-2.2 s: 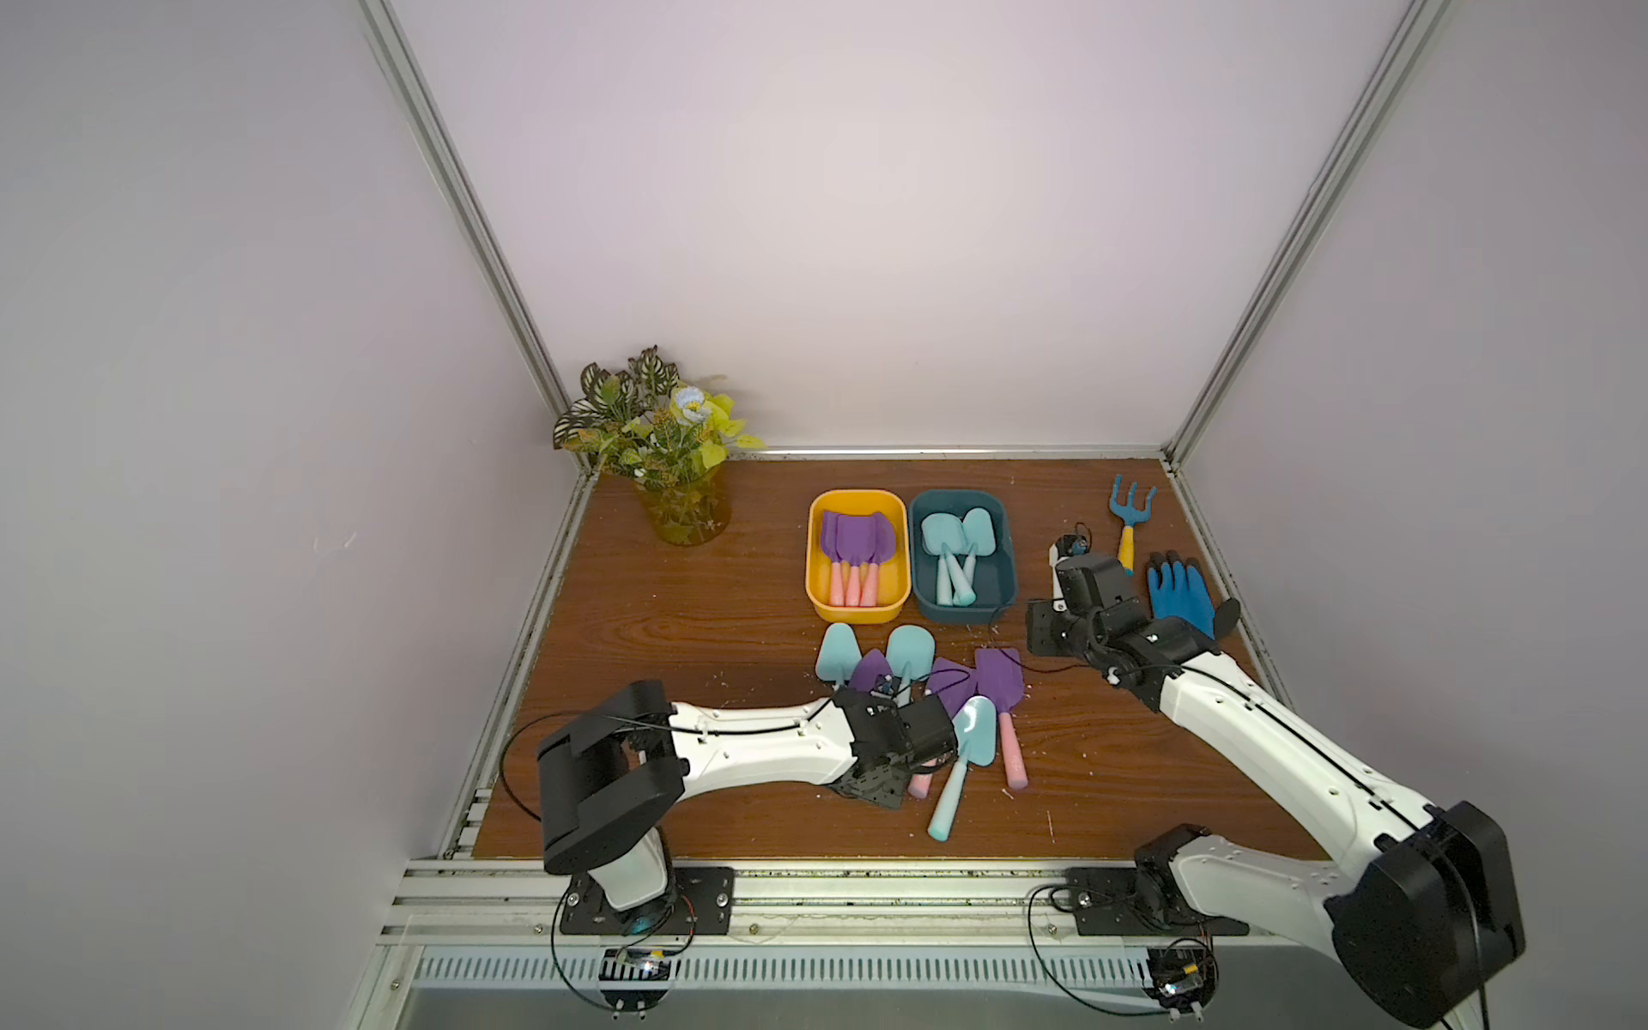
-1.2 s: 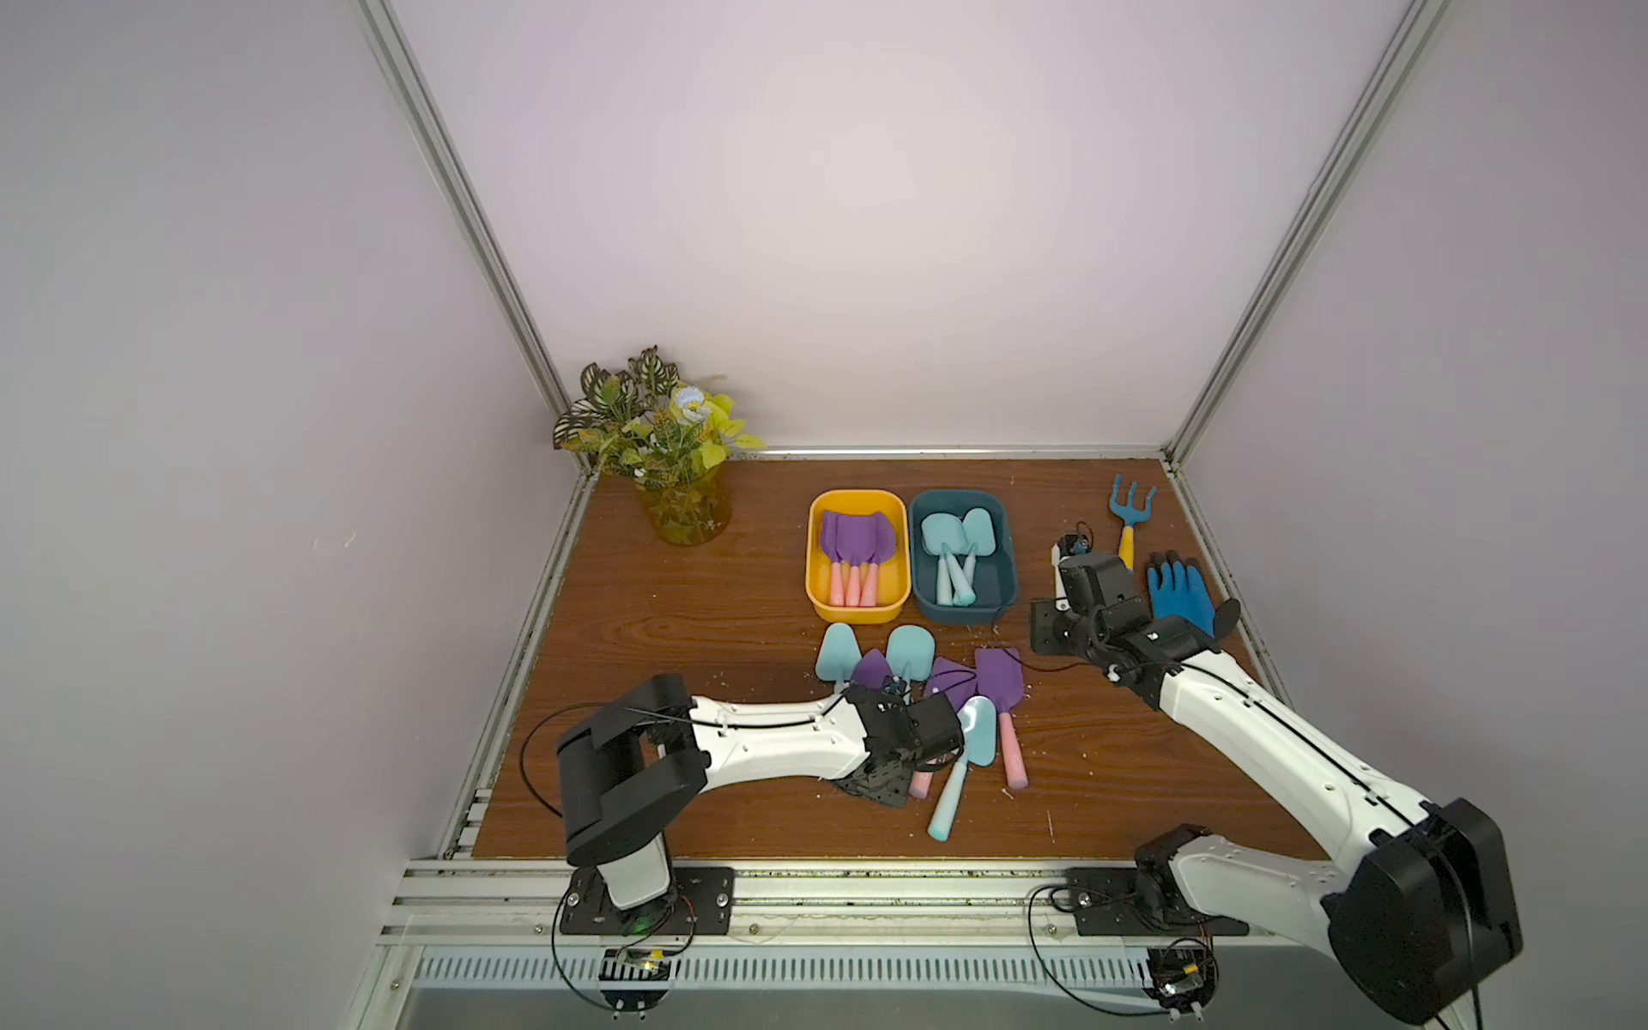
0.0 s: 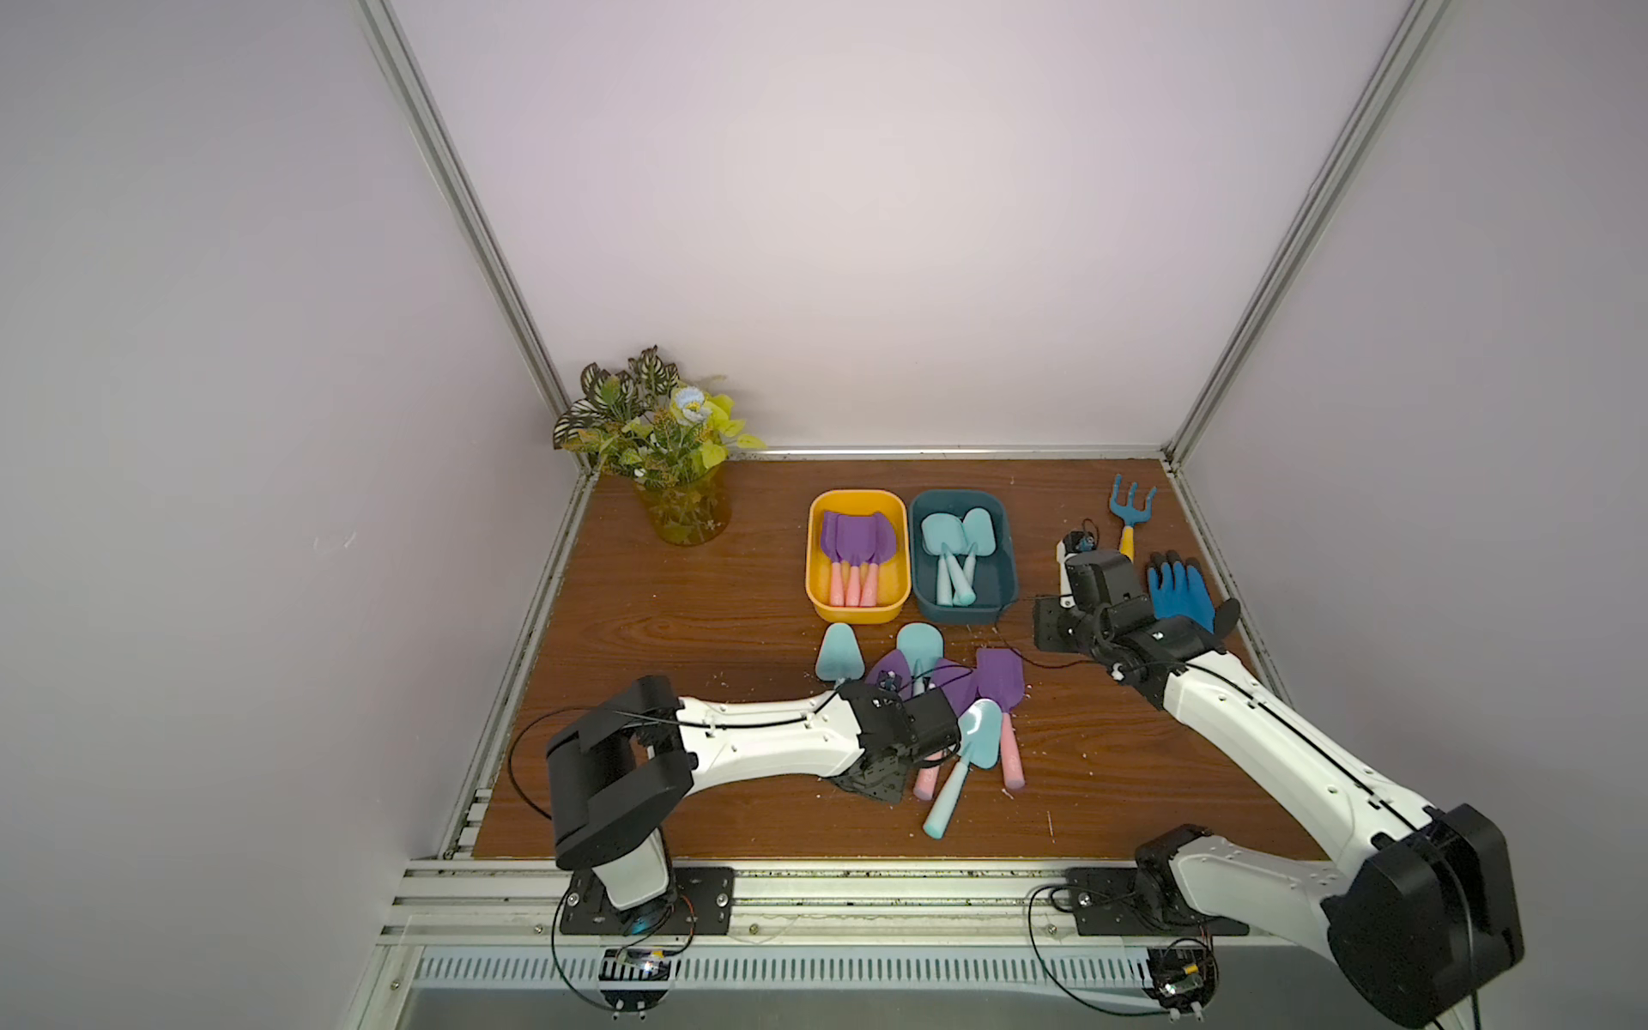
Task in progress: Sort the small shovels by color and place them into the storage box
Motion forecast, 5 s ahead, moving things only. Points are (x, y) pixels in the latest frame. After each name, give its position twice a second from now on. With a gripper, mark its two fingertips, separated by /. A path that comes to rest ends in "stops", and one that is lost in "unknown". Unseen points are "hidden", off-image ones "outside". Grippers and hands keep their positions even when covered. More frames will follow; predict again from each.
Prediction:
purple pointed shovel with pink handle: (878, 708) (869, 640) (852, 556) (843, 521) (845, 532) (845, 545) stops
robot's left gripper: (855, 772)/(871, 777) (856, 743)/(872, 748) (826, 603)/(842, 605) (830, 564)/(844, 567) (835, 576)/(848, 579) (831, 582)/(845, 585) stops

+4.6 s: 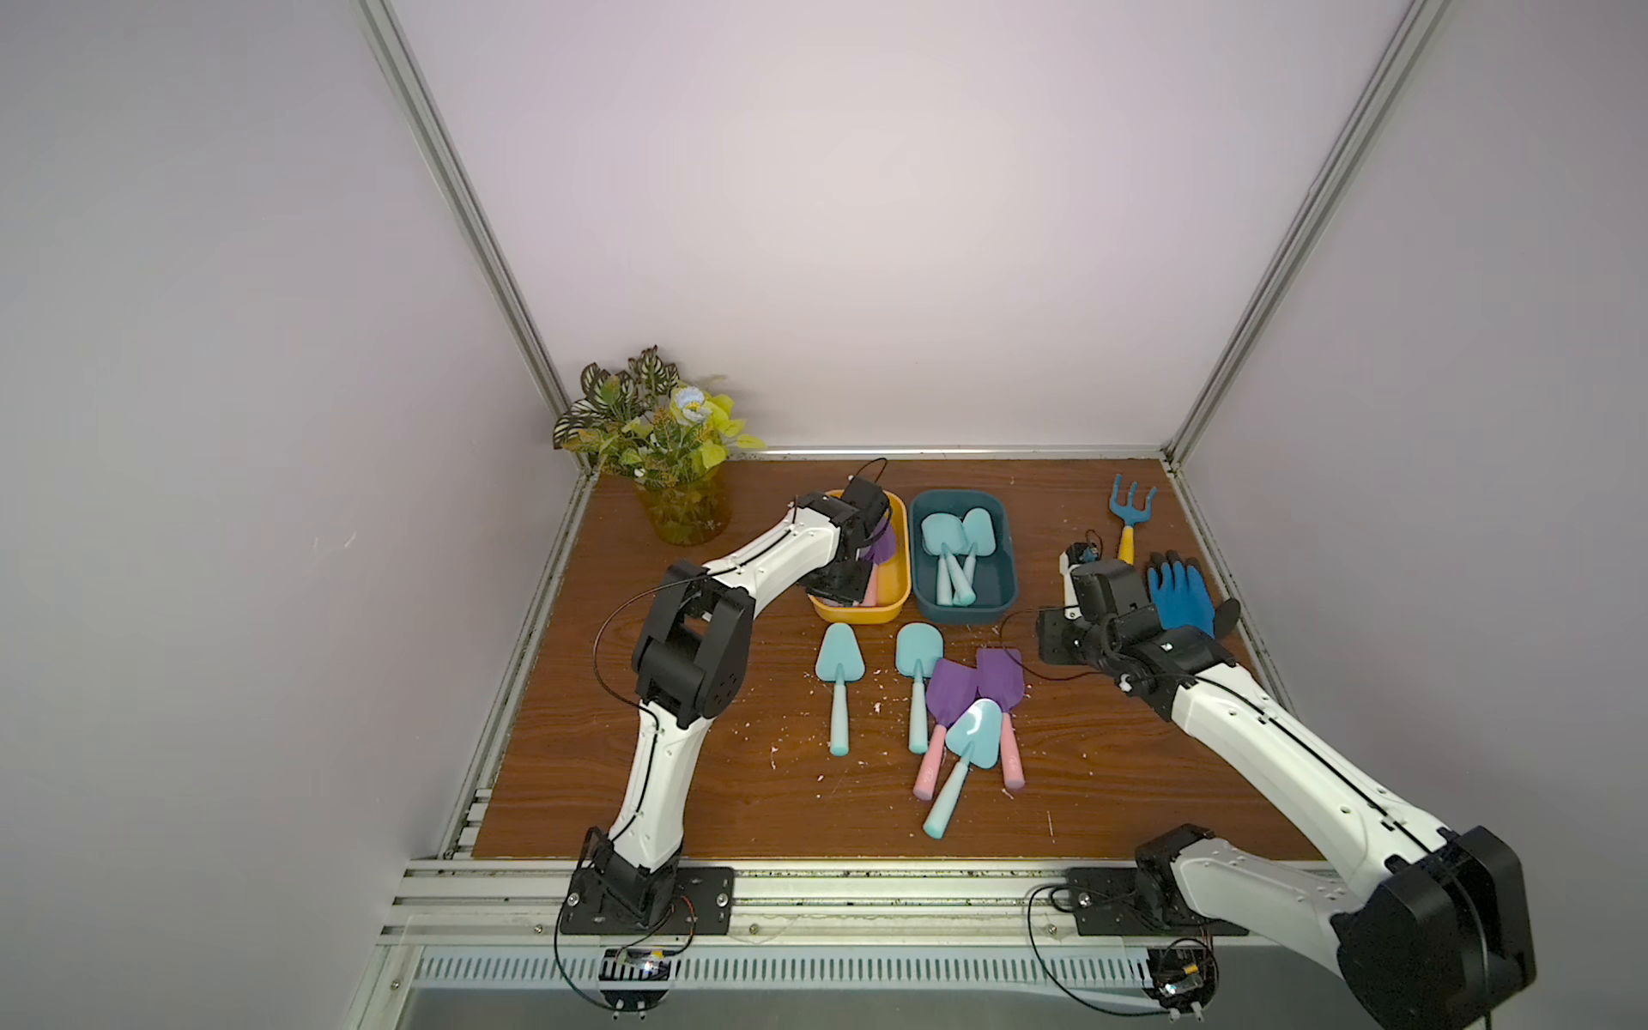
robot's left gripper: (828, 594)/(843, 598) (824, 589)/(848, 595) (793, 532)/(833, 539) (758, 602)/(799, 609) (752, 603)/(793, 609) stops
robot's right gripper: (1036, 624)/(1066, 624) (1036, 624)/(1067, 624) (1028, 647)/(1058, 649) (1013, 723)/(1041, 728) (1005, 753)/(1036, 759) (999, 765)/(1030, 769) (995, 768)/(1026, 770) (995, 772)/(1025, 774) (993, 767)/(1019, 768) (1000, 766)/(1018, 767) (1011, 764)/(1026, 765)

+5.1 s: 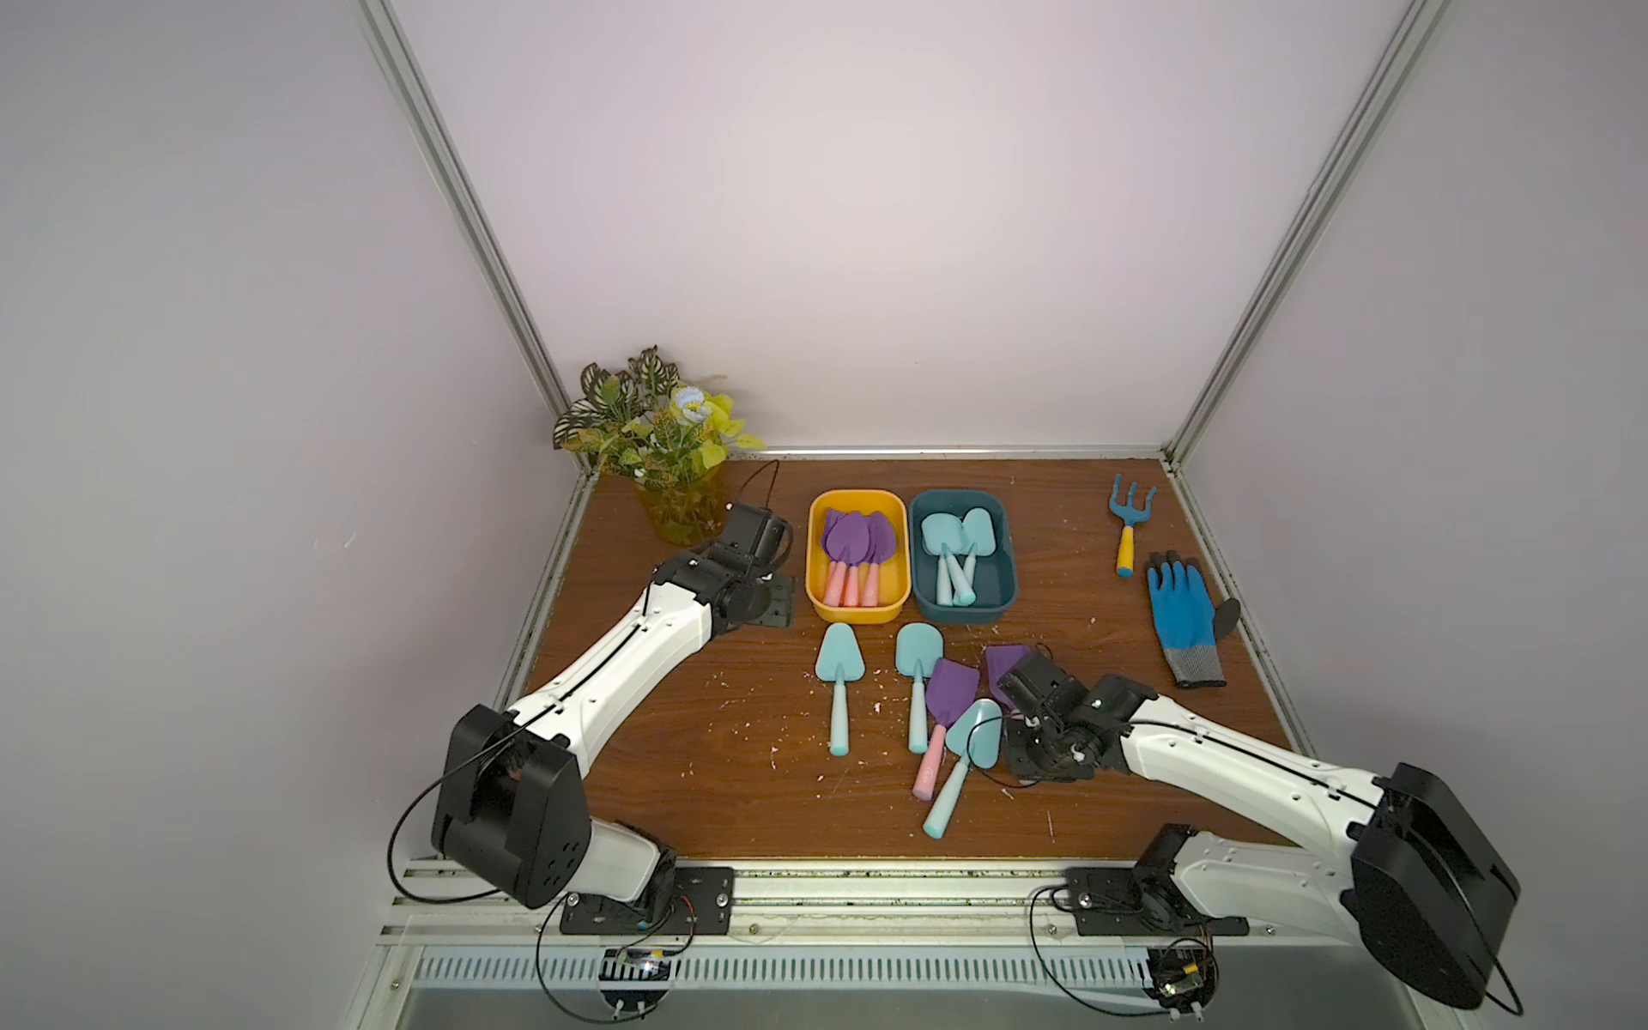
purple square shovel with pink handle: (1015, 706) (1025, 701) (1026, 700) (1032, 697) (1033, 632) (965, 556) (885, 514) (866, 536) (862, 548) stops
robot's left gripper: (744, 599)/(786, 602) (744, 599)/(785, 602) (743, 599)/(784, 602) (743, 598)/(784, 601) (742, 596)/(784, 599) (733, 597)/(776, 598) (728, 620)/(771, 619) (719, 631)/(763, 629) stops
robot's right gripper: (1013, 762)/(1029, 763) (1015, 753)/(1039, 755) (1007, 753)/(1041, 755) (1015, 750)/(1030, 752) (1034, 696)/(1049, 698) (955, 575)/(969, 576) (879, 546)/(892, 545) (869, 566)/(881, 564) (866, 573)/(879, 572) stops

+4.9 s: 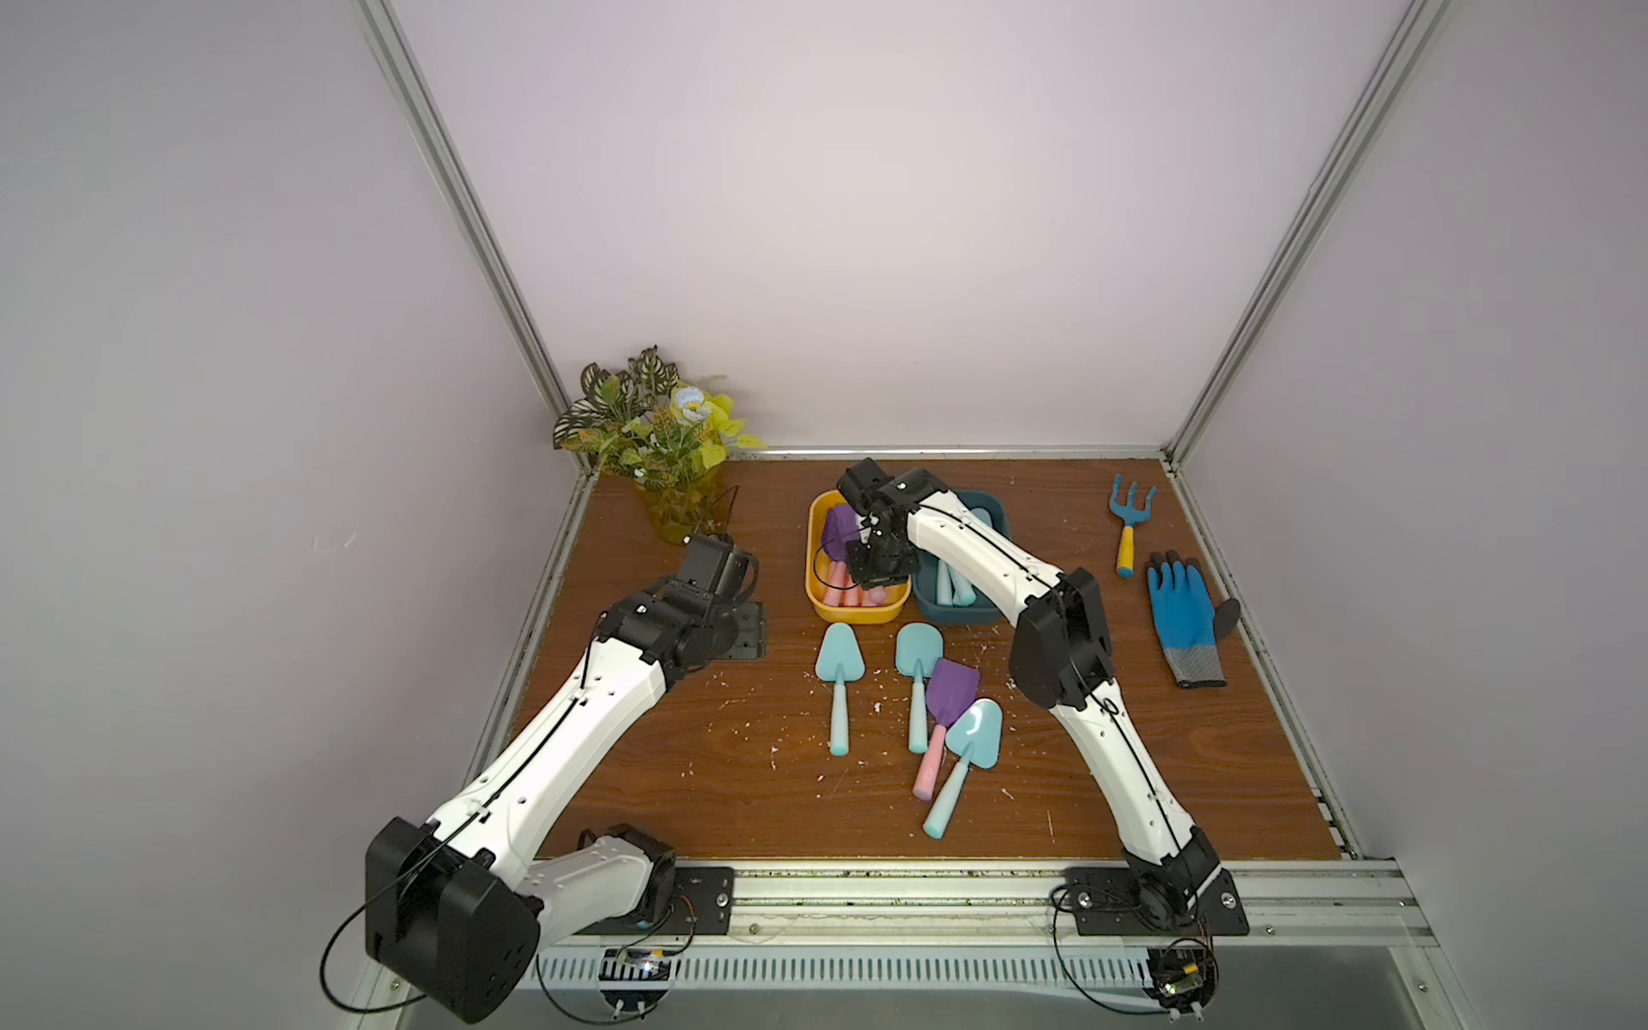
robot's left gripper: (713, 630)/(758, 629) (713, 630)/(758, 629) (711, 630)/(756, 629) (710, 629)/(756, 628) (710, 629)/(756, 628) (720, 634)/(764, 633) (765, 658)/(808, 662) (806, 688)/(849, 695) (811, 718)/(851, 724) (822, 727)/(857, 733) (827, 731)/(851, 735)
robot's right gripper: (863, 583)/(875, 581) (863, 585)/(875, 583) (863, 584)/(875, 582) (859, 588)/(875, 585) (857, 578)/(881, 575) (898, 526)/(928, 524) (989, 568)/(1018, 571) (1019, 571)/(1049, 577) stops

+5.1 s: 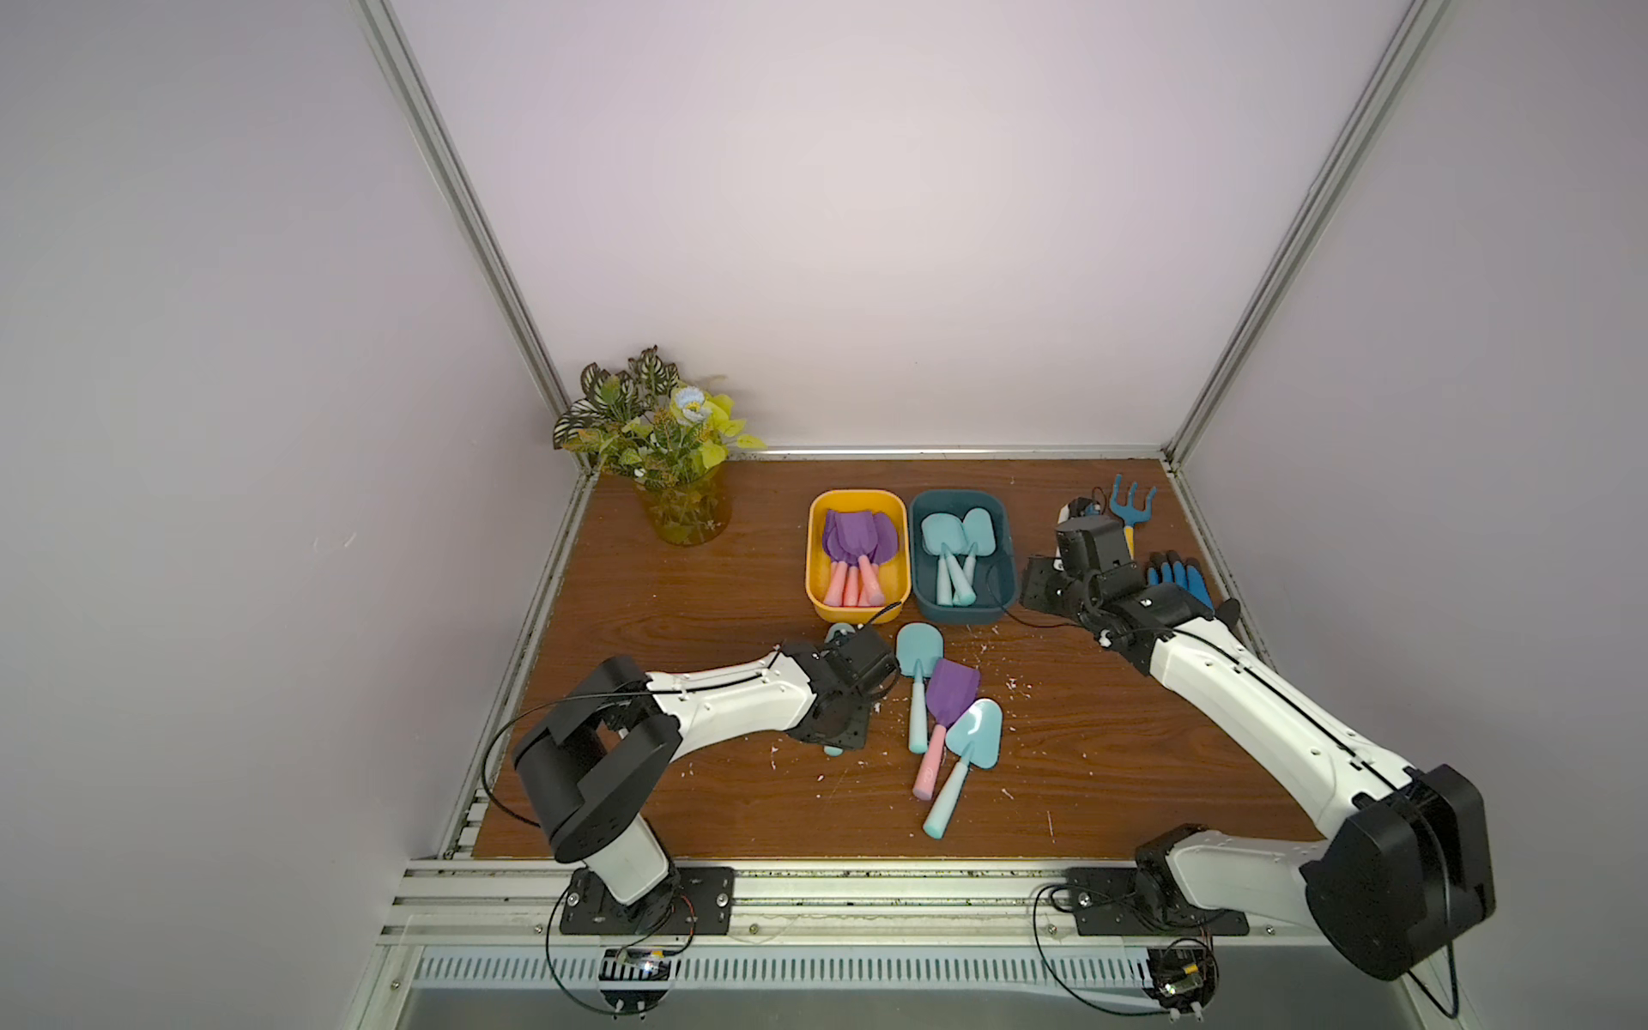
light blue pointed shovel: (839, 682) (832, 690) (816, 693) (918, 567) (951, 527) (951, 536) (948, 544) stops
robot's left gripper: (828, 732)/(849, 735) (819, 738)/(834, 740) (801, 739)/(817, 742) (896, 601)/(912, 604) (939, 553)/(953, 556) (942, 569)/(955, 572) (930, 572)/(943, 575) (932, 575)/(944, 577) (933, 578)/(948, 580) (932, 576)/(953, 579) (930, 555)/(962, 560)
robot's right gripper: (1022, 572)/(1050, 578) (1022, 574)/(1050, 580) (1028, 575)/(1056, 580) (1042, 574)/(1071, 580) (1058, 581)/(1088, 587) (1059, 594)/(1089, 600) stops

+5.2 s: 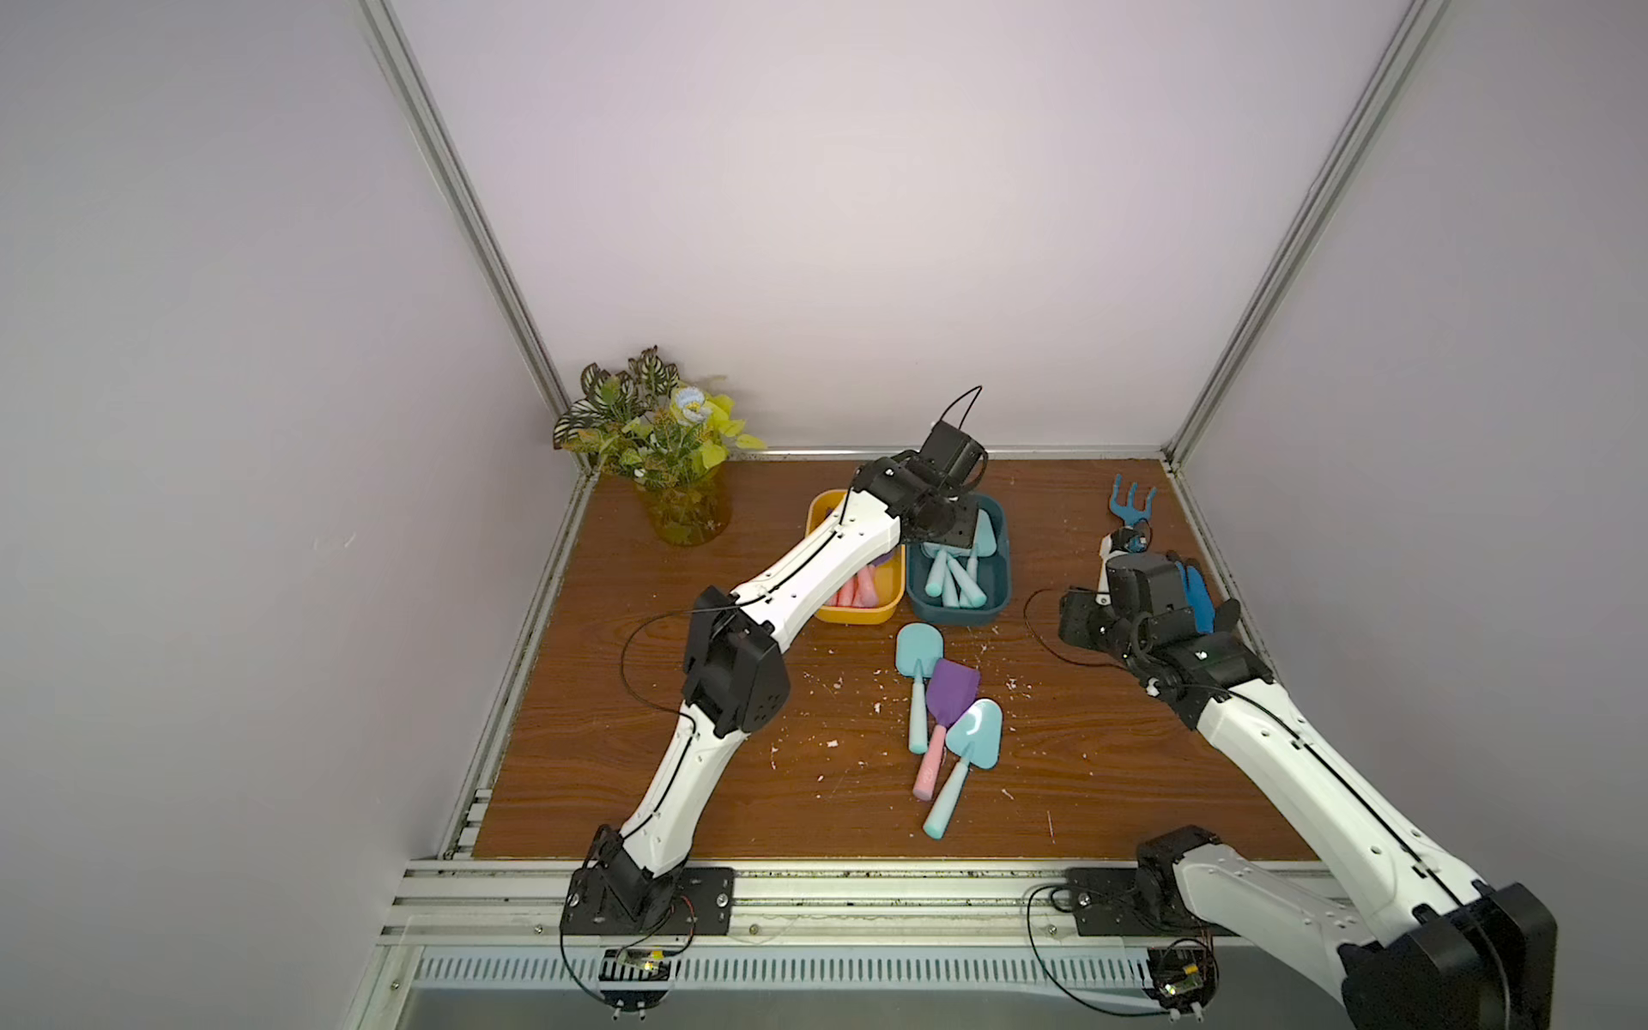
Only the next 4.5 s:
robot's left gripper: (937, 525)/(971, 530) (838, 552)/(879, 559) (765, 612)/(809, 616) (763, 615)/(808, 617) (762, 619)/(806, 621) stops
robot's right gripper: (1060, 600)/(1091, 606) (1045, 609)/(1073, 615) (1017, 658)/(1042, 665) (979, 740)/(1003, 747) (946, 784)/(973, 790) (936, 780)/(965, 788) (937, 782)/(966, 791) (939, 782)/(968, 792) (942, 789)/(973, 798) (960, 792)/(989, 800)

